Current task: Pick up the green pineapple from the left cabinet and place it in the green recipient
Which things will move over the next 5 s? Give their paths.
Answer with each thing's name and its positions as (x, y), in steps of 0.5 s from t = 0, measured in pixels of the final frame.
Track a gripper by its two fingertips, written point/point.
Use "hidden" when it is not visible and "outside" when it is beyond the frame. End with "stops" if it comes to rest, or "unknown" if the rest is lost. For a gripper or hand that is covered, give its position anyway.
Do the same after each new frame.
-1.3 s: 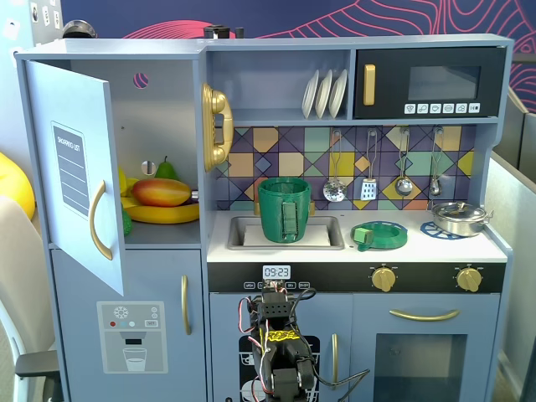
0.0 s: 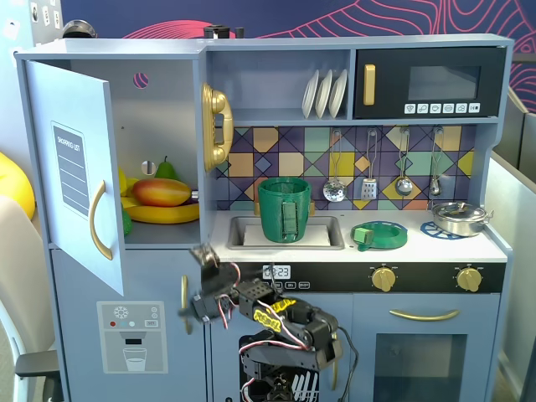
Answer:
green toy pineapple: (122, 221) (122, 221) (122, 221) (122, 221) (122, 221) (122, 221) (121, 220) (130, 206) (168, 181) (229, 165) hidden
gripper: (188, 296)/(182, 300) (162, 233)/(135, 243) (150, 213)/(109, 228) (142, 202)/(101, 219) (134, 200)/(94, 217) (128, 203)/(88, 220) (115, 204)/(88, 215) (115, 203)/(108, 207) (160, 168)/(153, 172) (230, 157)/(222, 160) (286, 144)/(279, 146)

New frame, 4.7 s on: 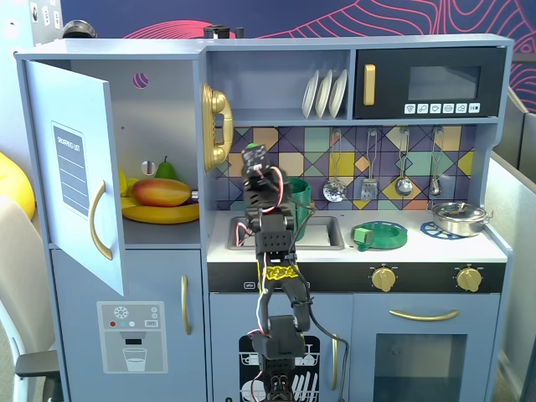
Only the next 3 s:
gripper: (264, 148)/(256, 150) (293, 145)/(286, 146) (302, 150)/(295, 152) (298, 147)/(278, 149) (298, 145)/(249, 145) (288, 158)/(232, 156) (276, 258)/(227, 261)

